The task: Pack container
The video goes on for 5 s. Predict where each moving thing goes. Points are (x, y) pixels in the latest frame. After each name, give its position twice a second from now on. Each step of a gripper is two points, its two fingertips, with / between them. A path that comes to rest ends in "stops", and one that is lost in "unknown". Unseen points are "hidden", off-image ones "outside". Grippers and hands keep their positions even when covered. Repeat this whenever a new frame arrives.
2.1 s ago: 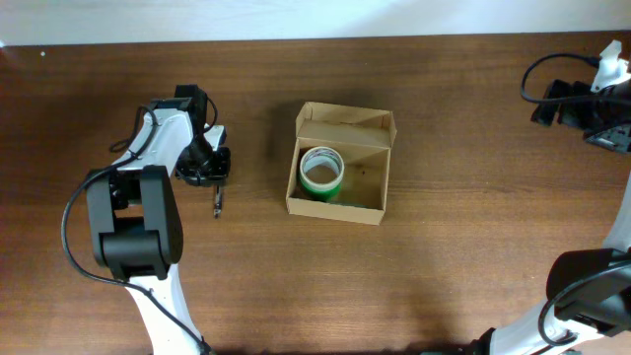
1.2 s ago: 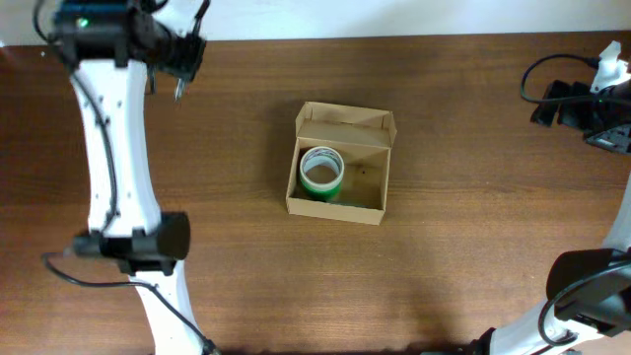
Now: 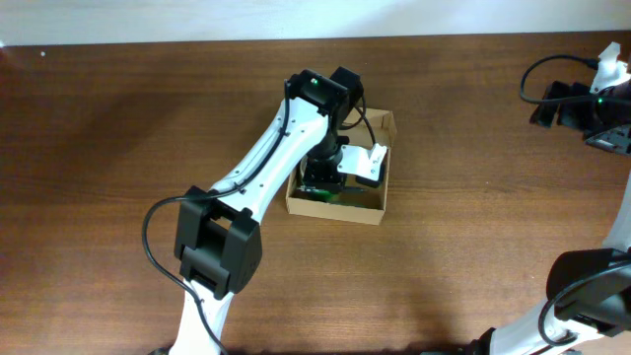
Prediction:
black pen: (332, 189) (332, 208) (335, 220) stops
cardboard box with hinged lid: (341, 164) (340, 169) (335, 182) (334, 184) (334, 184) (335, 184) (335, 183) (335, 179) (336, 173) (336, 177) (335, 195)
green tape roll: (321, 173) (320, 178) (316, 195) stops
dark grey pen: (337, 204) (334, 211) (334, 226) stops
robot's left gripper: (337, 190)/(337, 190) (341, 195)/(338, 210) (348, 117)/(352, 169) (181, 69)/(182, 69) (252, 127)/(252, 127) (266, 151)/(266, 151) (295, 157)/(295, 157) (301, 136)/(301, 136) (291, 95)/(291, 95) (293, 111)/(293, 111) (287, 147)/(287, 147)
robot's right gripper: (533, 120)/(585, 139) (533, 120)/(585, 140) (533, 120)/(585, 140) (532, 117)/(545, 123) (466, 124)/(466, 124) (408, 142)/(408, 142) (401, 154)/(401, 155) (375, 137)/(375, 137) (380, 119)/(380, 119) (390, 110)/(390, 110) (380, 154)/(380, 154)

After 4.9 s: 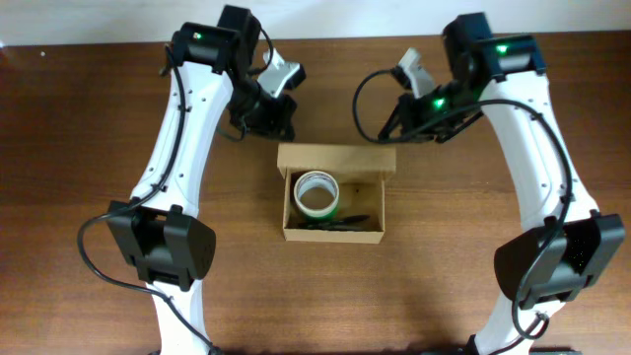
robot's left gripper: (293, 136)/(293, 136) (285, 152)/(285, 152) (245, 150)/(245, 150) (285, 193)/(285, 193) (288, 216)/(288, 216) (281, 181)/(284, 182) (154, 110)/(225, 132) (130, 122)/(206, 144) stops
robot's right gripper: (382, 138)/(382, 138) (378, 174)/(379, 174) (411, 175)/(411, 175) (384, 199)/(386, 199) (378, 212)/(380, 211) (394, 174)/(396, 173) (457, 137)/(502, 127) (461, 148)/(540, 132) (477, 124)/(557, 115) (513, 195)/(575, 210) (478, 225)/(528, 237)

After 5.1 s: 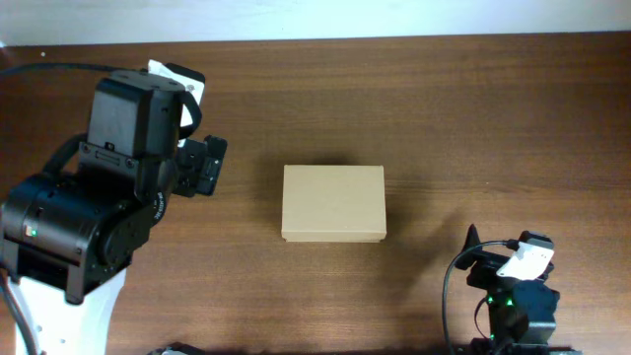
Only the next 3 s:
robot's left gripper: (130, 123)/(205, 144) (130, 123)/(205, 144) (93, 105)/(180, 117) (88, 189)/(158, 172) (117, 225)/(175, 207) (124, 234)/(180, 217) (124, 234)/(180, 217)

